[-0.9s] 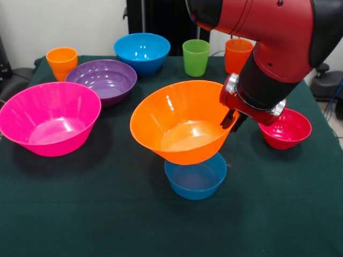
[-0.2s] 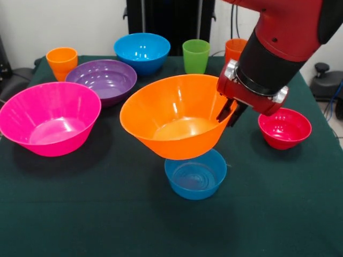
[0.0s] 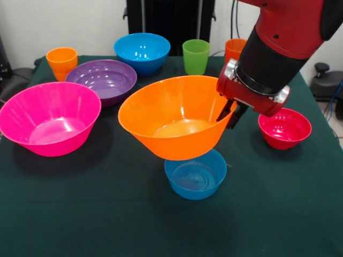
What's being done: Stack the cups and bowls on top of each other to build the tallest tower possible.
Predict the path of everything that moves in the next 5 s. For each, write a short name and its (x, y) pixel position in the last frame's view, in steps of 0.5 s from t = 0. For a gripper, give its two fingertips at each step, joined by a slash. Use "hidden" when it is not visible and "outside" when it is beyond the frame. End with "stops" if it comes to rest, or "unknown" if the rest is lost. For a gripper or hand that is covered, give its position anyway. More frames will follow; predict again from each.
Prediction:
large orange bowl: (177, 117) (179, 128) (178, 137) (180, 132) (186, 135) (190, 139) (190, 142) (183, 143) (175, 145) (173, 149) (173, 148)
small translucent blue bowl: (196, 173) (196, 173) (196, 173) (189, 171) (189, 174) stops
gripper: (226, 127)/(224, 126) (228, 137)/(226, 136) (224, 148)/(221, 146) (221, 150)/(219, 149) (226, 157)/(224, 157) (232, 164)/(230, 163) (232, 170)/(230, 169) (225, 173)/(222, 172) (215, 177)/(213, 176) stops

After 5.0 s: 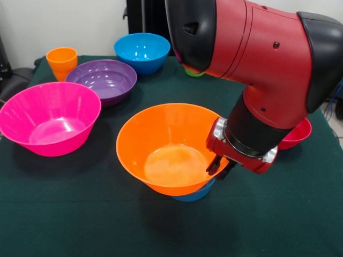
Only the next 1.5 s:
large orange bowl: (173, 148) (176, 147) (179, 146) (181, 146)
gripper: (216, 179)/(214, 178) (220, 172)/(218, 171) (224, 170)/(222, 169) (226, 170)/(224, 169)

